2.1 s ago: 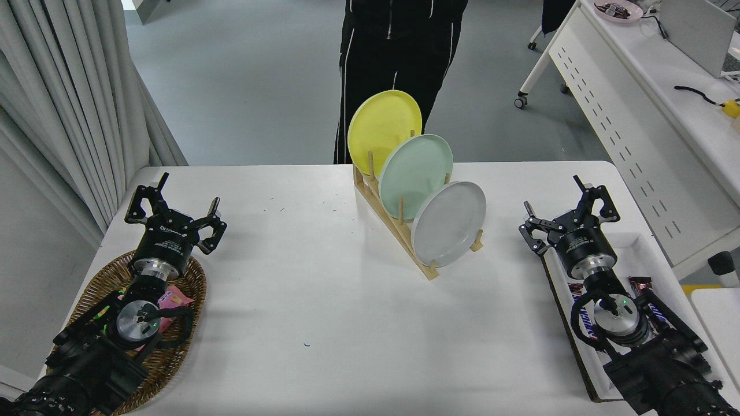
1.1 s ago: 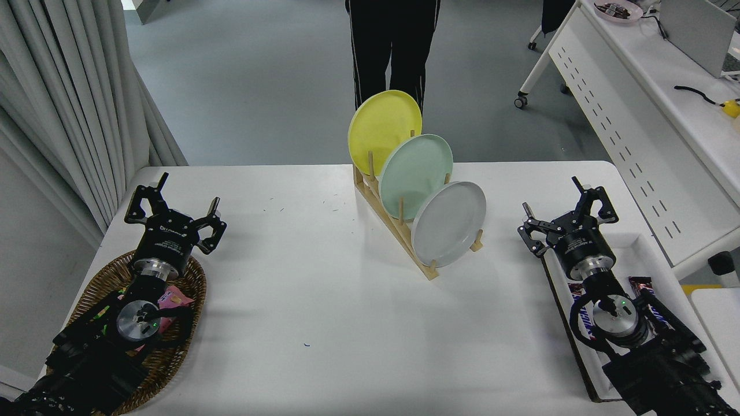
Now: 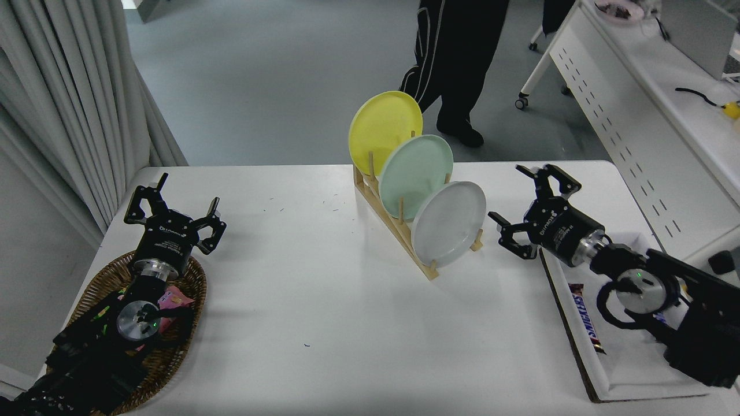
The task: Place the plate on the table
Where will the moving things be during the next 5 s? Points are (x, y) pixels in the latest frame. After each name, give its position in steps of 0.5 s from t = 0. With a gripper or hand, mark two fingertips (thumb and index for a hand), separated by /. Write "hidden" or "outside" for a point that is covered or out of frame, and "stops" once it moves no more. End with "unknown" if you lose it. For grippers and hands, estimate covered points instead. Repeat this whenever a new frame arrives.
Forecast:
robot's right gripper: (522, 166)/(496, 209) (522, 153)/(506, 202) (514, 170)/(505, 218) (521, 186)/(515, 234) (502, 167)/(500, 216) (473, 155)/(473, 204) (471, 162)/(474, 209) (468, 155)/(475, 200) (454, 152)/(461, 193) (452, 153)/(456, 182) (448, 166)/(451, 188)

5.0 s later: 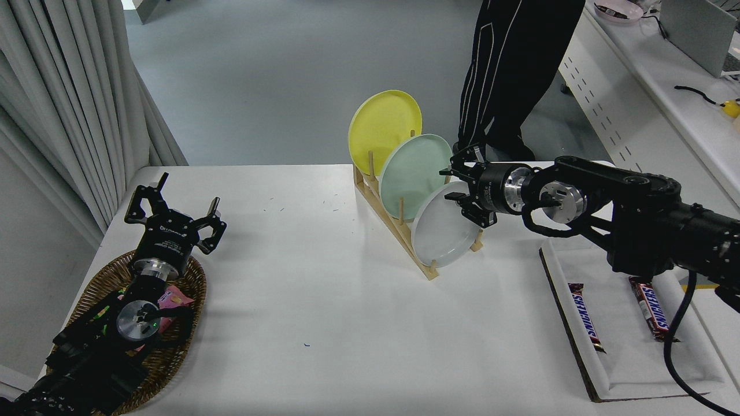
grey plate: (449, 224) (449, 224) (449, 224) (449, 224) (449, 224) (449, 225) (449, 224) (447, 204) (425, 150) (394, 132) (377, 184)
robot's right gripper: (447, 166)/(451, 188) (445, 166)/(448, 183) (447, 169)/(449, 181) (448, 170)/(450, 181) (449, 173)/(450, 180) (450, 176)/(450, 178) (450, 184)/(450, 184) (455, 158)/(455, 158) (445, 86)/(445, 86) (434, 56)/(434, 56) (404, 127)/(404, 127)

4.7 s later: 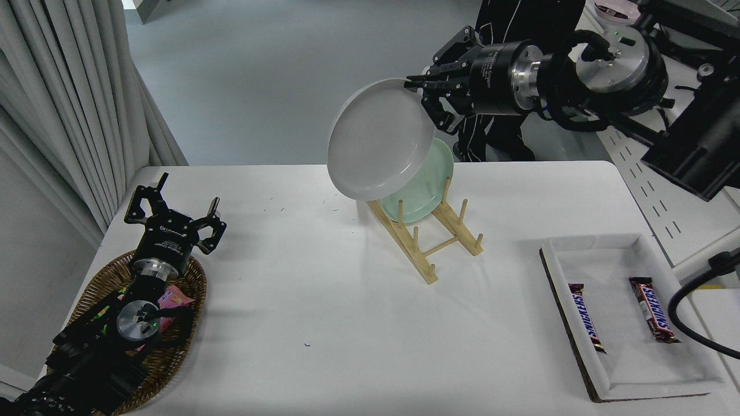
grey plate: (382, 139) (374, 221) (376, 289) (389, 324) (398, 345) (397, 349) (395, 352) (397, 351) (401, 354) stops
human hand: outside outside outside outside outside outside (586, 7)/(593, 12) outside (563, 31)/(571, 38) stops
robot's right gripper: (416, 76)/(416, 76) (404, 164)/(404, 164) (412, 237)/(412, 237) (426, 294)/(426, 294) (439, 311)/(439, 311) (438, 316)/(438, 316) (434, 319)/(434, 319) (436, 318)/(436, 318) (441, 324)/(441, 324) stops

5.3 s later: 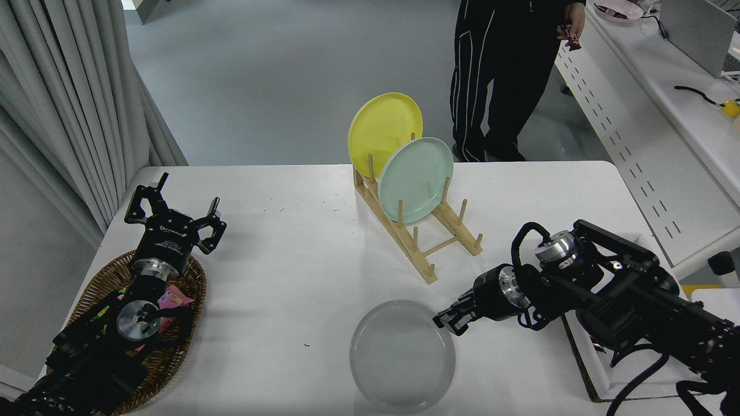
human hand: (561, 34)/(570, 40) (572, 36)/(580, 43) outside outside outside outside outside outside (606, 23)/(617, 31) (584, 53)/(592, 61) (573, 97)/(581, 105)
robot's right gripper: (454, 314)/(435, 333) (437, 286)/(414, 316) (397, 217)/(376, 260) (500, 112)/(458, 146) (600, 133)/(547, 160) (628, 183)/(575, 202) (630, 184)/(579, 201) (591, 178)/(544, 201) (582, 180)/(536, 202) stops

